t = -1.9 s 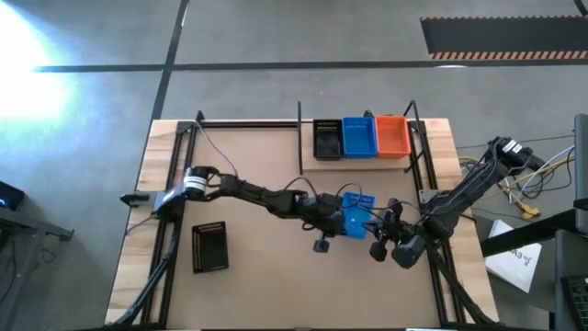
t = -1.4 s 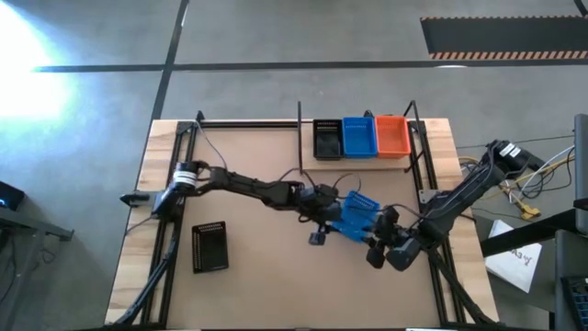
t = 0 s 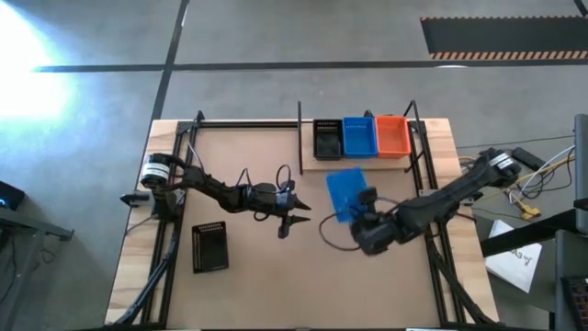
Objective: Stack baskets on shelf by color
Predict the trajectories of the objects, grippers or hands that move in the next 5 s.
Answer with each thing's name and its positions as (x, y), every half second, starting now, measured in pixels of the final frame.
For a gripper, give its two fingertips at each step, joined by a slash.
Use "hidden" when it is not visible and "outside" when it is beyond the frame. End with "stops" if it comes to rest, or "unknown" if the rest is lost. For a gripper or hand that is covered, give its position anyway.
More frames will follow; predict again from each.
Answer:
blue plastic basket: (348, 194) (353, 168) (357, 143) (359, 134) stops
black plastic basket: (210, 247) (210, 247) (210, 247) (210, 247) (210, 247) (210, 247) (210, 247) (222, 243) (254, 232) (284, 226) (315, 220)
robot's left gripper: (312, 210)/(311, 218) (312, 210)/(311, 219) (312, 210)/(311, 219) (312, 210)/(311, 219) (308, 204)/(308, 213) (274, 202)/(274, 210) (223, 240)/(221, 250) (220, 266)/(221, 280) (254, 256)/(254, 257) (314, 242)/(314, 242) (330, 235)/(328, 240)
robot's right gripper: (354, 218)/(354, 218) (363, 155)/(363, 155) (363, 149)/(363, 149) (361, 148)/(362, 141) (339, 187)/(340, 180) (341, 202)/(344, 196) (333, 198)/(335, 194) (341, 196)/(342, 194) (349, 209)/(350, 207) (360, 218)/(361, 216) (360, 217)/(361, 215)

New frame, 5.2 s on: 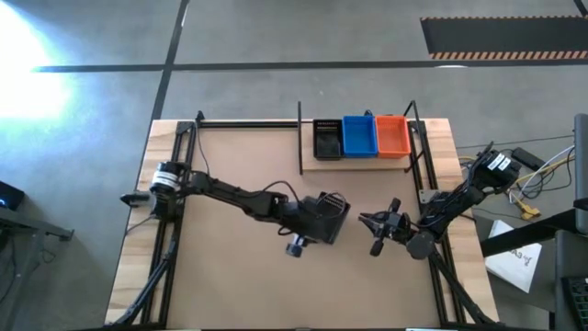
black plastic basket: (327, 218) (331, 193) (334, 168) (338, 143) (332, 137) (328, 134) (328, 137) stops
robot's left gripper: (324, 232)/(320, 241) (322, 235)/(318, 242) (322, 231)/(322, 231) (336, 163)/(336, 163) (329, 146)/(329, 146) (328, 148)/(328, 148) (329, 151)/(329, 151) (330, 147)/(330, 152) (333, 149)/(333, 161) (333, 155)/(332, 164) (338, 154)/(338, 158)

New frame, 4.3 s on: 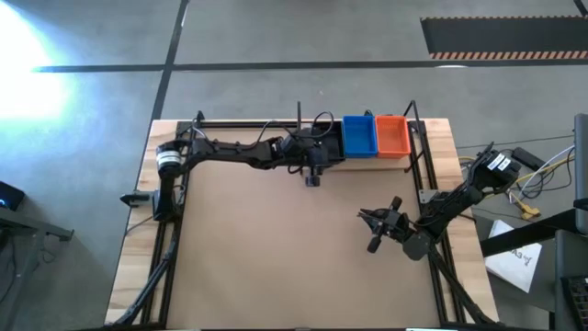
robot's left gripper: (332, 151)/(332, 162) (335, 156)/(335, 162) (336, 161)/(336, 163) (335, 154)/(335, 155) (336, 147)/(336, 153) (331, 146)/(332, 156) (333, 147)/(333, 157) (278, 157)/(281, 164) (263, 168)/(266, 175) stops
robot's right gripper: (360, 213)/(361, 211) (360, 212)/(361, 210) (360, 212)/(361, 210) (360, 212)/(361, 210) (360, 212)/(361, 210) (360, 212)/(361, 210) (360, 212)/(361, 211) (330, 203)/(330, 202) (323, 138)/(323, 138) (315, 138)/(315, 138) (316, 132)/(316, 132)

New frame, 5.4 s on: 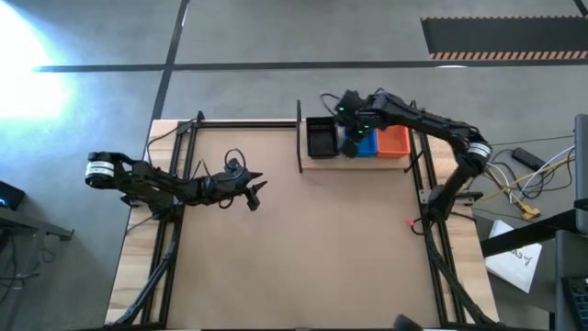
robot's right gripper: (350, 133)/(350, 133) (358, 138)/(358, 138) (353, 139)/(353, 139) (347, 133)/(347, 133) (379, 128)/(379, 128) (375, 125)/(375, 125) (353, 132)/(353, 132) (344, 132)/(344, 132) (349, 131)/(349, 131) (356, 150)/(358, 145) (351, 151)/(352, 145)

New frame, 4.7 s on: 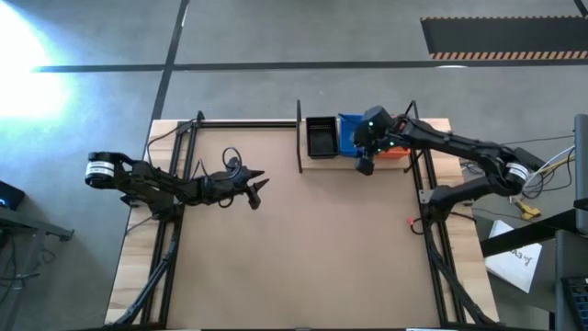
robot's right gripper: (351, 153)/(353, 145) (352, 150)/(353, 148) (353, 154)/(353, 153) (353, 154)/(353, 151) (366, 129)/(369, 124) (392, 125)/(393, 125) (379, 128)/(379, 128) (380, 130)/(380, 130) (387, 141)/(387, 141) (386, 146)/(386, 146) (389, 141)/(389, 141)

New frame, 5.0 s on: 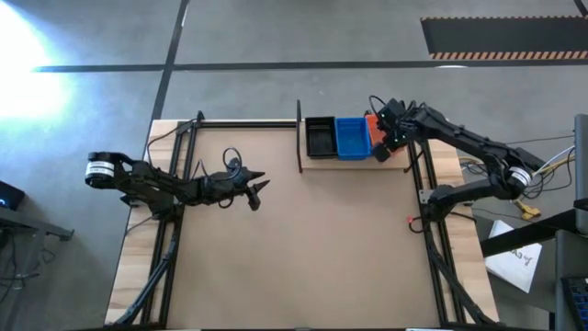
robot's right gripper: (389, 141)/(389, 141) (388, 150)/(388, 150) (374, 132)/(374, 132) (353, 147)/(354, 145) (350, 158)/(351, 150) (351, 156)/(351, 154) (352, 155)/(352, 155) (354, 151)/(354, 150) (358, 149)/(359, 142) (385, 129)/(386, 128) (384, 141)/(384, 141)

